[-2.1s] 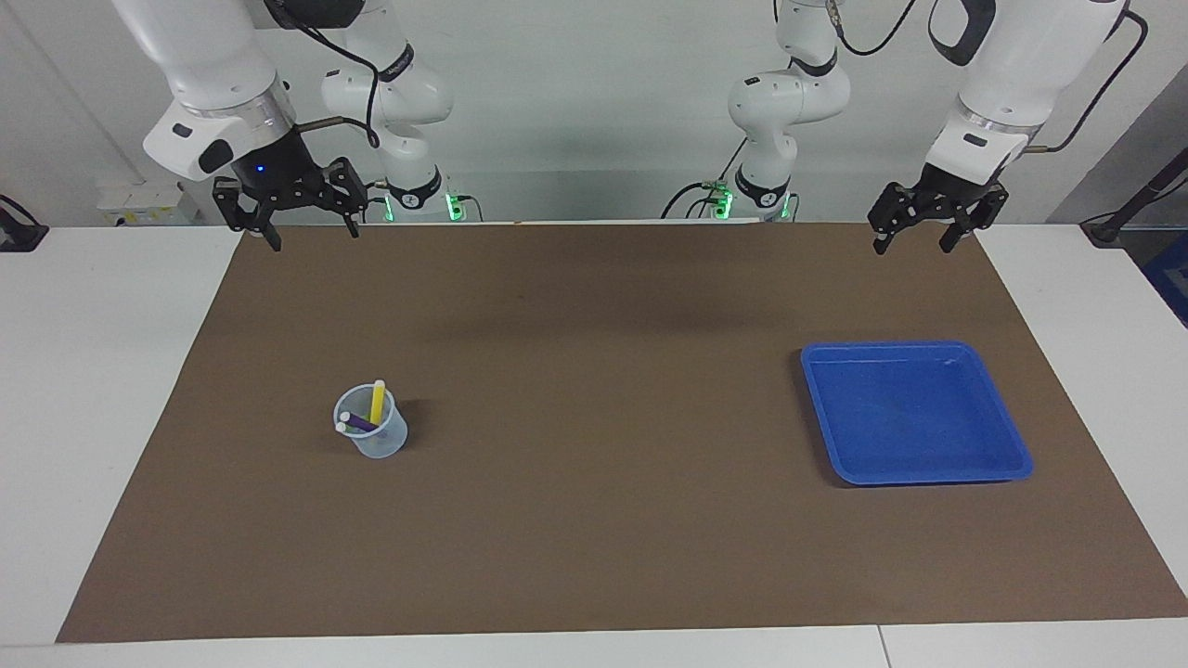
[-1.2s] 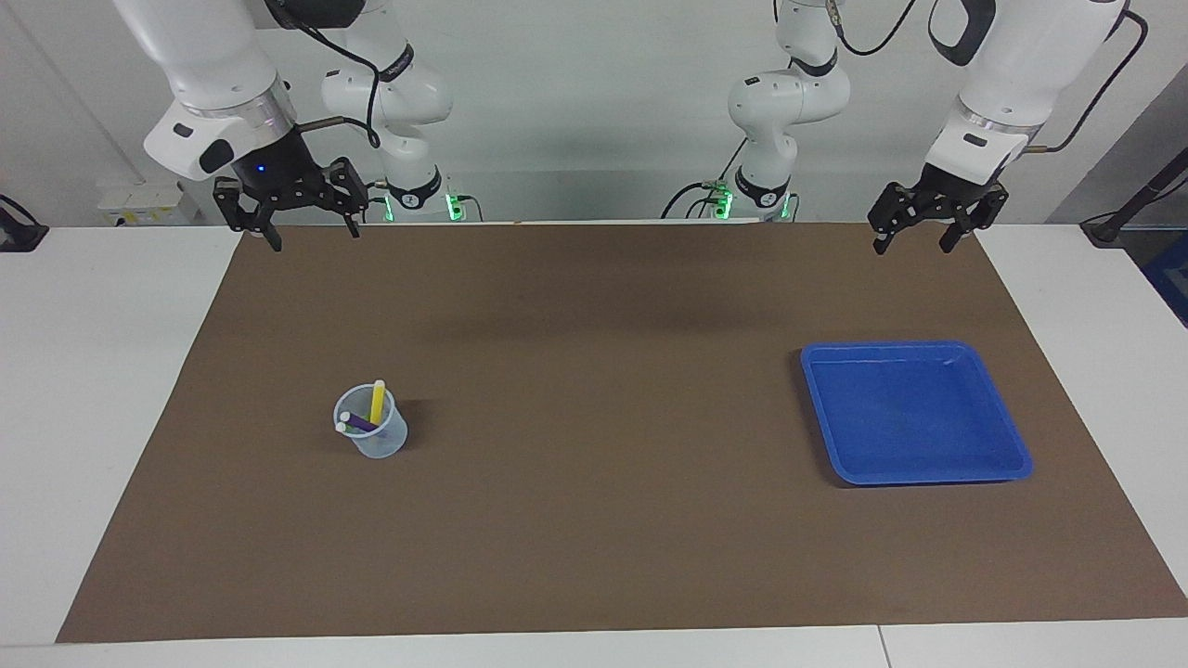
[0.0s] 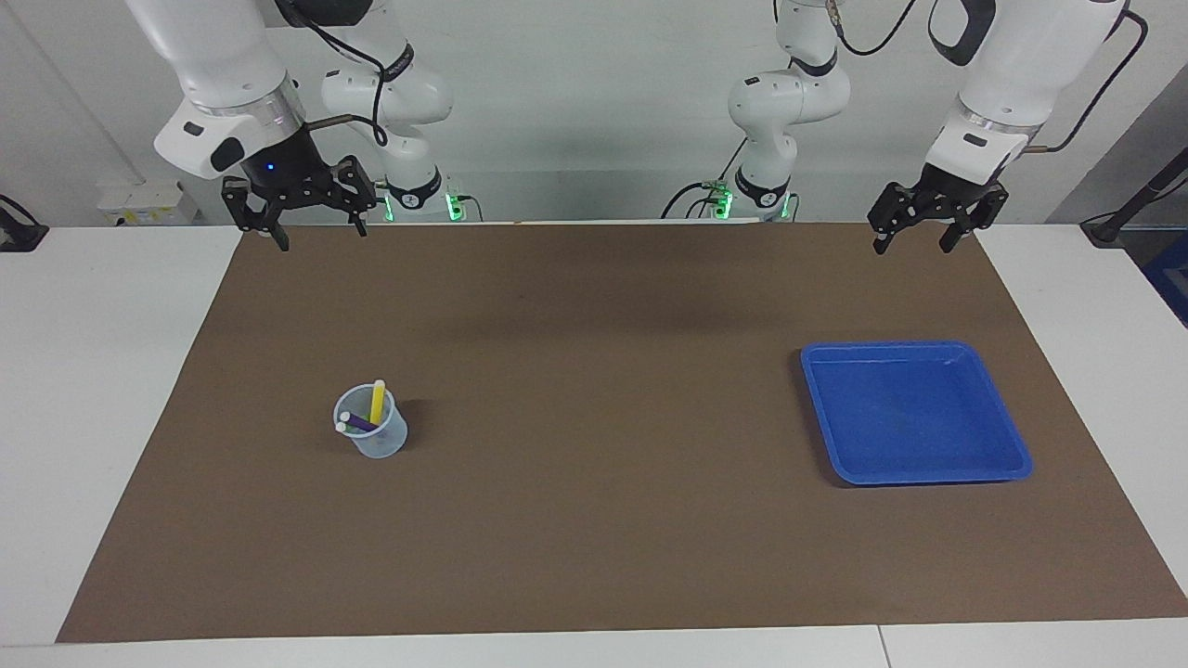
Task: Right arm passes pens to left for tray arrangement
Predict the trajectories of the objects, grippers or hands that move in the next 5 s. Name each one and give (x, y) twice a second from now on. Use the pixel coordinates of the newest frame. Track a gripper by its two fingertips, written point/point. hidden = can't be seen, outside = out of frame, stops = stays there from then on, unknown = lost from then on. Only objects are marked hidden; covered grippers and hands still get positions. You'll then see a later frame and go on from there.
robot's right gripper: (289, 246)/(361, 232) (349, 252)/(418, 233) (394, 295)/(458, 269) (393, 350)/(443, 312) (370, 379)/(415, 340) (372, 392)/(410, 362) (371, 392)/(400, 370) (373, 393)/(393, 379) (377, 391)/(389, 382) stops

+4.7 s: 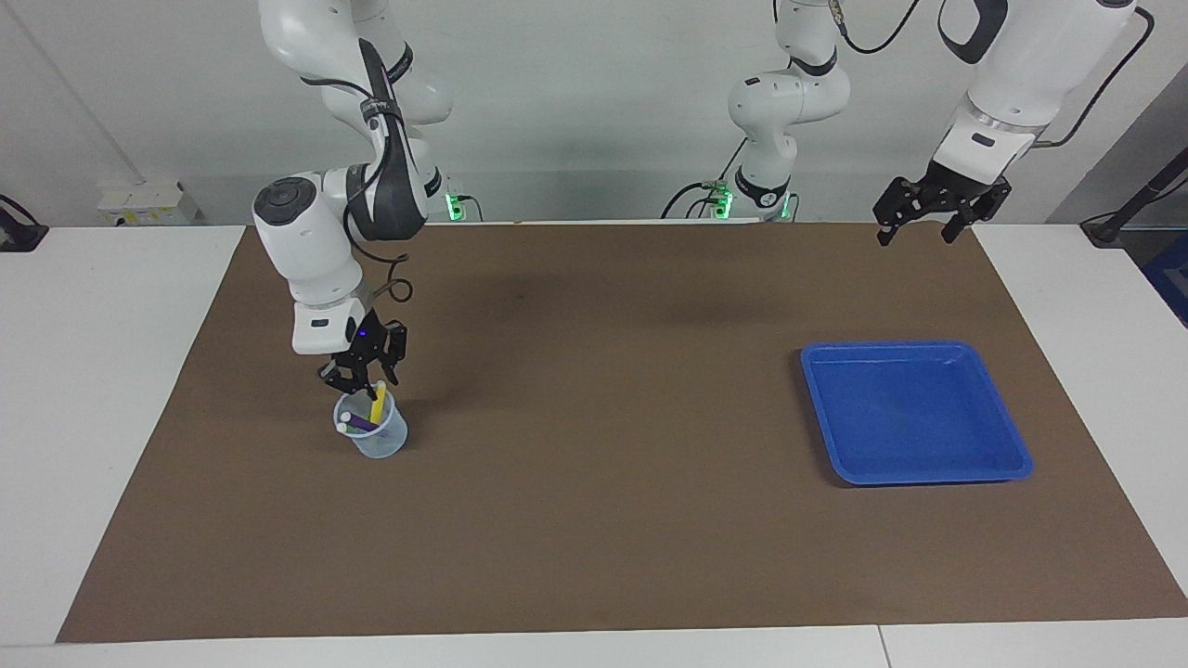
yellow pen: (375, 414) (382, 416) (384, 411) (378, 403) (383, 392) (405, 382) (439, 369) (499, 342) (549, 317) (614, 287) (670, 263)
robot's left gripper: (887, 241)/(947, 237) (885, 242)/(945, 238) (883, 241)/(942, 237) (873, 242)/(928, 238) (868, 242)/(921, 236) (860, 242)/(912, 233) (857, 249)/(885, 224) (838, 249)/(844, 218) (811, 255)/(800, 226) (765, 264)/(744, 229) (748, 273)/(722, 239)
robot's right gripper: (375, 398)/(394, 385) (376, 396)/(387, 388) (374, 392)/(385, 384) (368, 390)/(378, 382) (377, 377)/(386, 369) (383, 365)/(393, 357) (436, 352)/(445, 344) (493, 328)/(504, 320) (554, 296)/(565, 290) (613, 267)/(624, 263) (648, 251)/(659, 248)

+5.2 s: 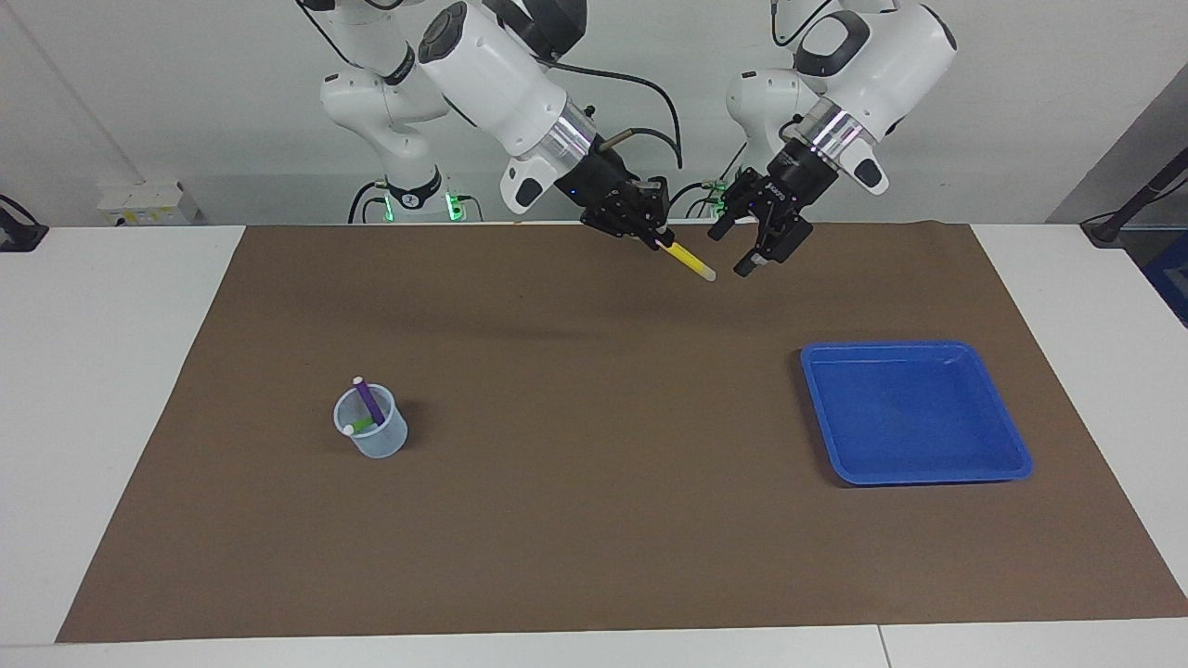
yellow pen: (685, 256) (685, 258) (685, 258) (686, 259) (684, 259) (682, 247) (699, 244) (749, 251) (811, 280) (858, 329) (916, 359)
robot's left gripper: (741, 273)/(714, 240) (708, 272)/(688, 243) (696, 273)/(682, 252) (695, 273)/(690, 266) (692, 273)/(687, 267) (689, 264)/(687, 257) (687, 255)/(689, 251) (747, 261)/(753, 258) (817, 290)/(824, 288) (851, 339)/(860, 337) (914, 371)/(923, 369)
robot's right gripper: (659, 245)/(670, 242) (660, 246)/(671, 243) (660, 246)/(671, 243) (660, 245)/(670, 242) (656, 246)/(670, 243) (573, 276)/(628, 256) (486, 326)/(542, 292) (390, 379)/(438, 339) (362, 403)/(407, 366) (352, 414)/(388, 384) (360, 411)/(385, 390)

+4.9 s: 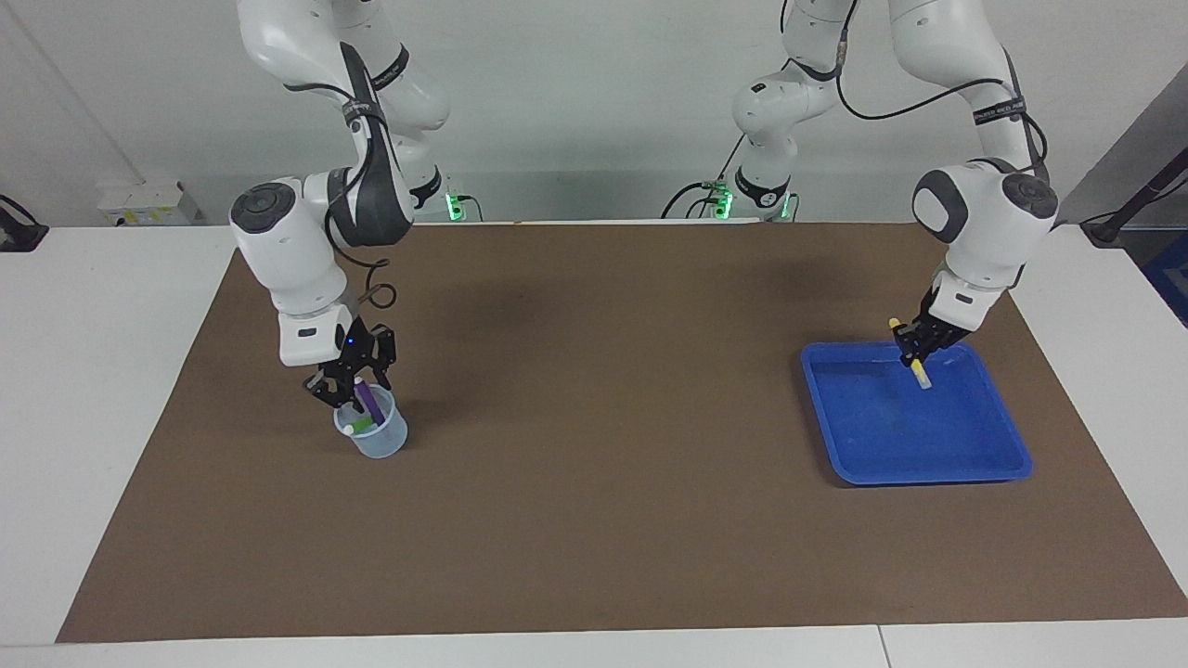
yellow pen: (911, 354) (939, 381) (947, 395) (948, 401) stops
robot's left gripper: (908, 363)/(918, 362) (946, 395)/(956, 393) (948, 407)/(957, 406) (950, 413)/(959, 412) (950, 415)/(961, 414) (937, 413)/(980, 407) (943, 409)/(989, 402) (958, 395)/(1009, 389) (982, 350)/(1041, 342) (954, 292)/(1020, 287) (906, 292)/(957, 281)

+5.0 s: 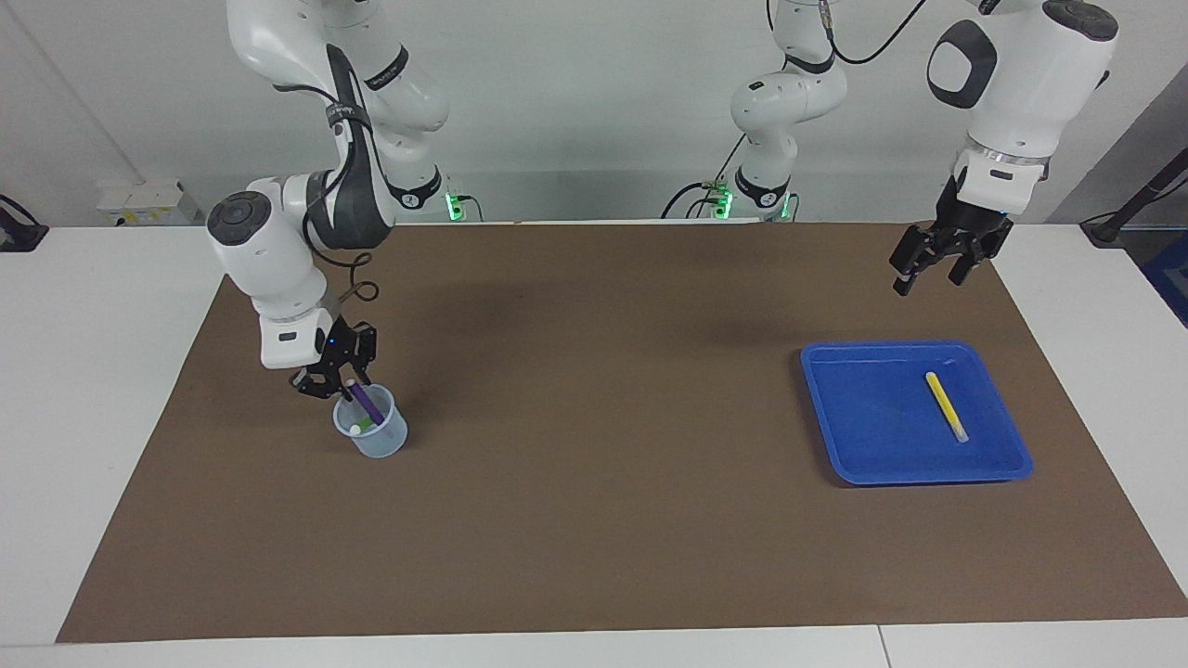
purple pen: (371, 410) (371, 408) (383, 399) (395, 390) (423, 377) (517, 339) (589, 307) (643, 282) (666, 269) (676, 262) (676, 262)
robot's left gripper: (905, 292)/(957, 281) (899, 285)/(949, 274) (895, 284)/(942, 271) (876, 280)/(912, 265) (846, 278)/(866, 258) (819, 277)/(817, 247) (768, 279)/(767, 249) (714, 287)/(711, 259) (679, 288)/(676, 260) (675, 283)/(673, 264) (685, 276)/(684, 270)
robot's right gripper: (349, 400)/(367, 384) (353, 395)/(361, 389) (353, 386)/(361, 379) (378, 368)/(387, 360) (420, 352)/(429, 344) (502, 313)/(512, 306) (571, 281)/(581, 275) (629, 254)/(639, 249) (657, 240)/(667, 236) stops

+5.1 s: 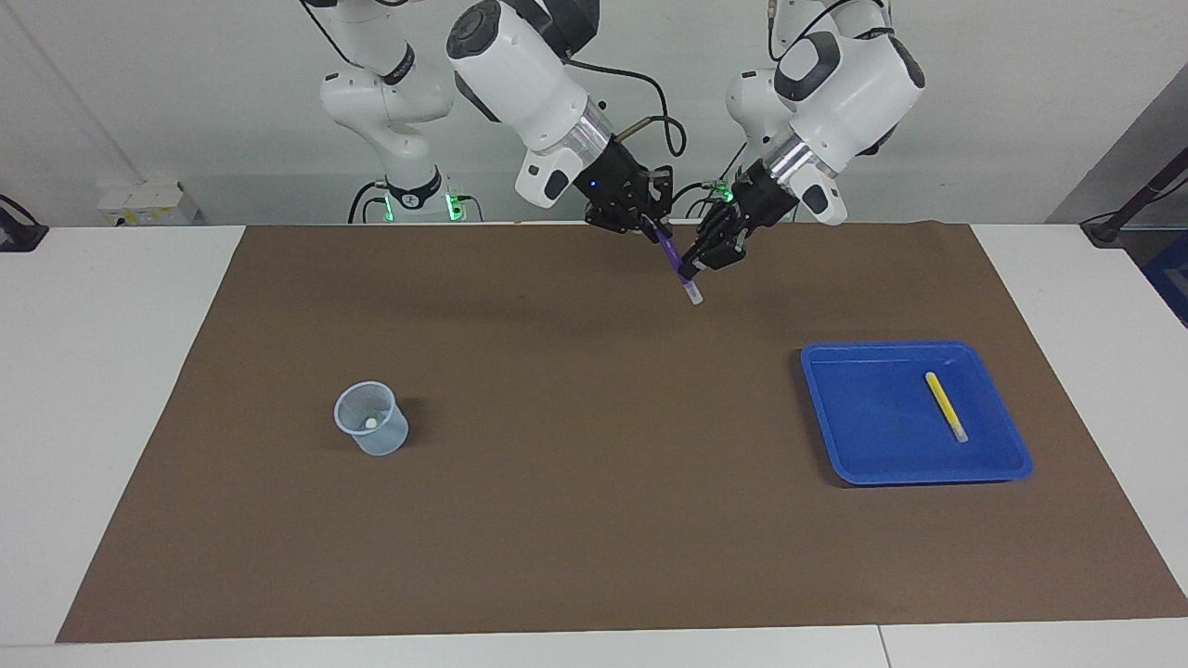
purple pen: (676, 262) (676, 262) (681, 260) (702, 261) (754, 268) (823, 285) (891, 329) (924, 384) (923, 399) (912, 401) (906, 403)
robot's left gripper: (685, 276)/(683, 269) (674, 276)/(672, 261) (671, 271)/(670, 265) (701, 273)/(702, 266) (732, 271)/(736, 267) (819, 284)/(827, 283) (879, 333)/(888, 333) (921, 386)/(931, 385) (912, 402)/(922, 402) (904, 401)/(914, 401) (898, 401)/(919, 400)
robot's right gripper: (659, 238)/(669, 234) (659, 238)/(669, 234) (659, 239)/(669, 235) (653, 240)/(681, 228) (609, 255)/(663, 229) (491, 316)/(545, 282) (412, 362)/(466, 328) (375, 423)/(429, 388) (342, 450)/(390, 417) (350, 450)/(391, 421) (359, 444)/(388, 424)

